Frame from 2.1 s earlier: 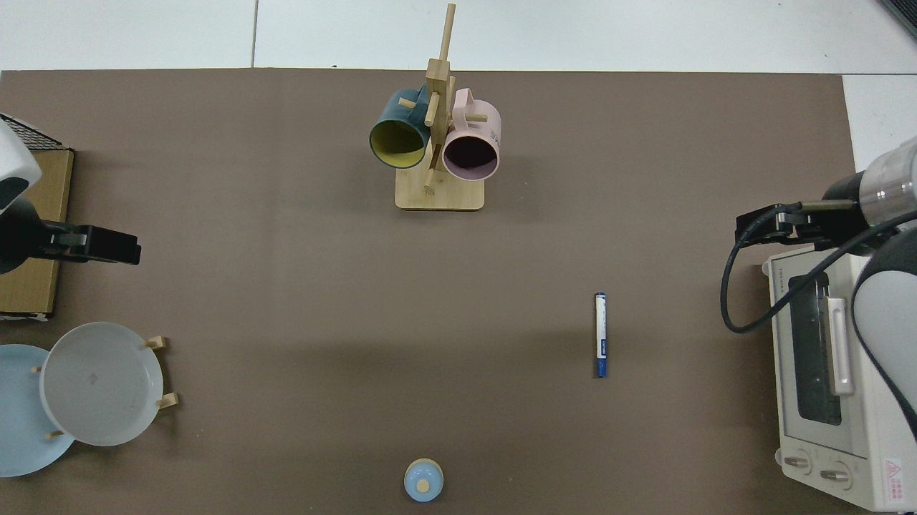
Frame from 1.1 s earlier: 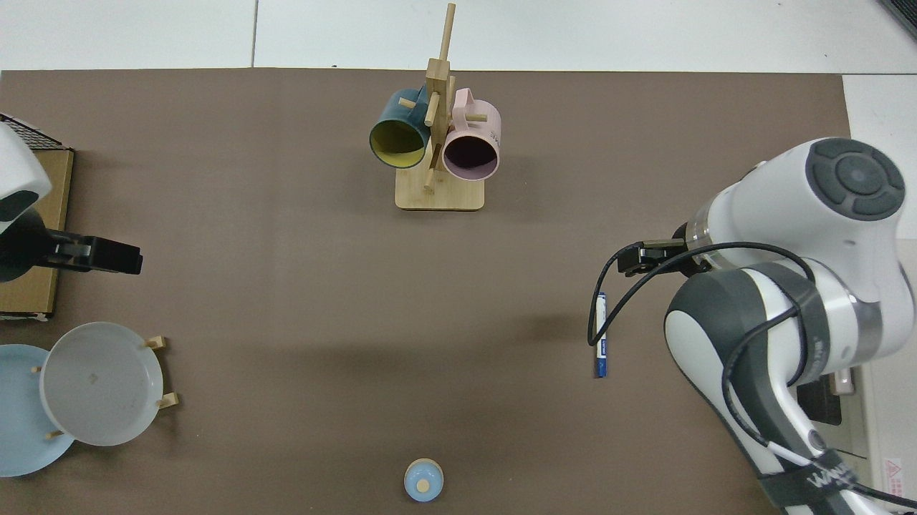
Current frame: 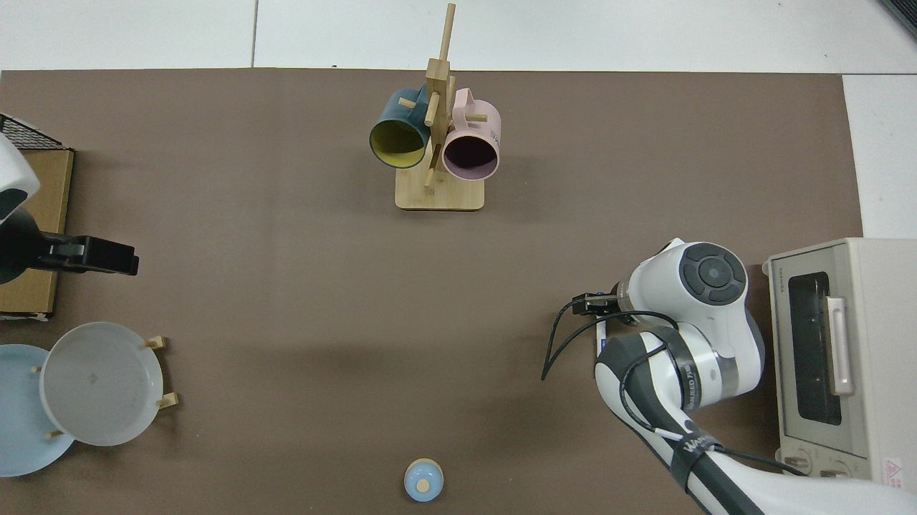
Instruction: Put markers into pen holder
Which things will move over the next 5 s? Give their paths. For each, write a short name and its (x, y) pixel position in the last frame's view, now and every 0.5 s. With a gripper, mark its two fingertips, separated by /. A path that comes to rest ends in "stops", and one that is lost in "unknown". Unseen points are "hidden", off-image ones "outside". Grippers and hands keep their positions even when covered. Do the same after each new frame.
white marker with blue cap: (600, 335) (600, 335) (600, 329) (585, 303) (522, 302) (471, 311) (432, 327) (423, 328) (412, 332) (410, 332) (402, 329)
robot's left gripper: (133, 266)/(56, 263) (134, 267)/(57, 264) (134, 265)/(57, 262) (168, 277)/(99, 249) (218, 306)/(171, 254) (298, 332)/(258, 279) (380, 347)/(338, 297) (407, 353)/(370, 310) (409, 342)/(393, 325) (407, 341)/(399, 333) (401, 341)/(393, 333)
robot's right gripper: (634, 312)/(585, 311) (613, 312)/(593, 312) (606, 303)/(597, 302) (598, 276)/(588, 273) (546, 280)/(538, 273) (498, 297)/(491, 288) (462, 312)/(456, 302) (452, 312)/(446, 302) (441, 319)/(435, 309) (440, 320)/(432, 307) (458, 338)/(422, 284)

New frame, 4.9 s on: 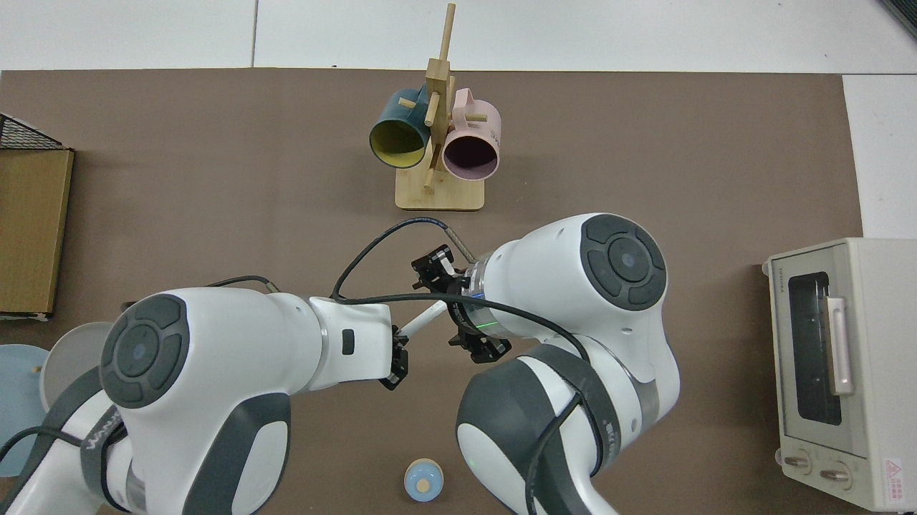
white marker with blue cap: (408, 330) (367, 319) (297, 306) (223, 300) hidden hidden hidden hidden hidden hidden hidden
robot's left gripper: (403, 341)/(396, 333) (360, 334)/(352, 326) (288, 324)/(281, 317) (188, 309)/(181, 301) (59, 280)/(55, 269) outside outside outside outside outside outside
robot's right gripper: (451, 337)/(420, 289) (541, 312)/(490, 271) (667, 290)/(602, 279) (750, 262)/(679, 257) (764, 259)/(692, 252) (744, 265)/(677, 259) (737, 267)/(671, 260) stops

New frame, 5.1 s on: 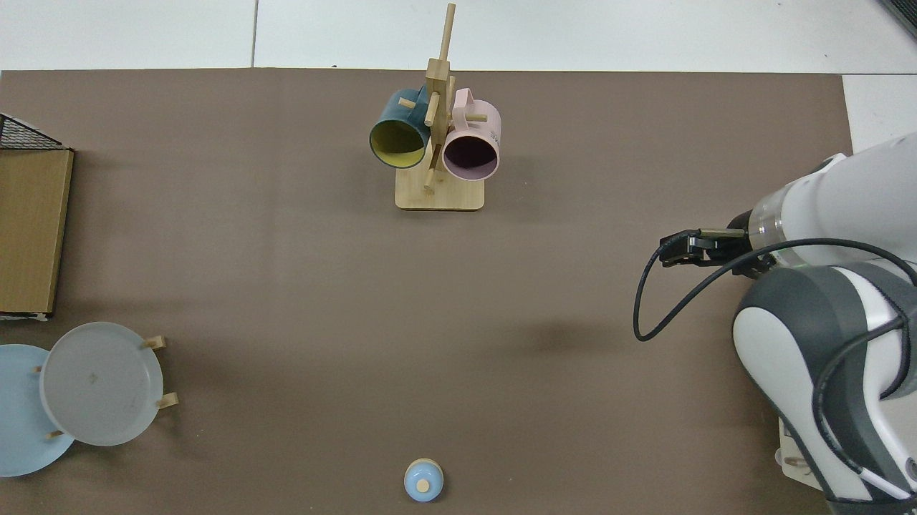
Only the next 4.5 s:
robot's left gripper: outside outside outside (76, 230)/outside (106, 220)/(32, 228) (119, 222)/(48, 233) (133, 226)/(60, 236) (151, 226)/(77, 233) (151, 232)/(76, 235) (144, 249)/(69, 241)
robot's right gripper: (732, 268)/(667, 261) (732, 268)/(667, 260) (753, 258)/(689, 256) (767, 257)/(700, 255) (775, 254)/(707, 252) stops

